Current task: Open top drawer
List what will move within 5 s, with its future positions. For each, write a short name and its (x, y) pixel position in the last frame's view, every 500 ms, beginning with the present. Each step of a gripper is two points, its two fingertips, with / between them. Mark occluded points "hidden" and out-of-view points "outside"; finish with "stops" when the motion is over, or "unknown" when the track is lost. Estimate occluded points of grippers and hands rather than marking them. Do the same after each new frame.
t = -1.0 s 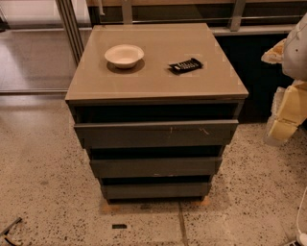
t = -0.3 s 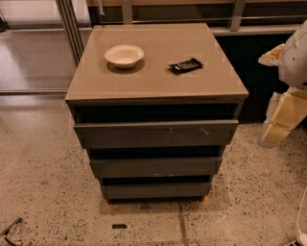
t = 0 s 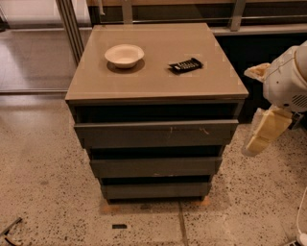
white gripper with yellow fingers: (246, 73)/(248, 153) (223, 83)/(220, 154) (205, 91)/(203, 154) (190, 98)/(190, 154) (184, 100)/(185, 154) (183, 104)/(185, 157) (184, 109)/(186, 160) (183, 111)/(184, 159) (181, 113)/(182, 158) stops

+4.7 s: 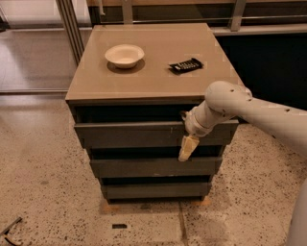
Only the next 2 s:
dark grey drawer: (156, 128) (157, 129) (157, 132) (157, 137) (157, 145)
white gripper with yellow fingers: (181, 114)/(182, 160) (182, 115)/(183, 161) (183, 120)/(186, 166) (185, 127)/(190, 176) (188, 135)/(193, 187)

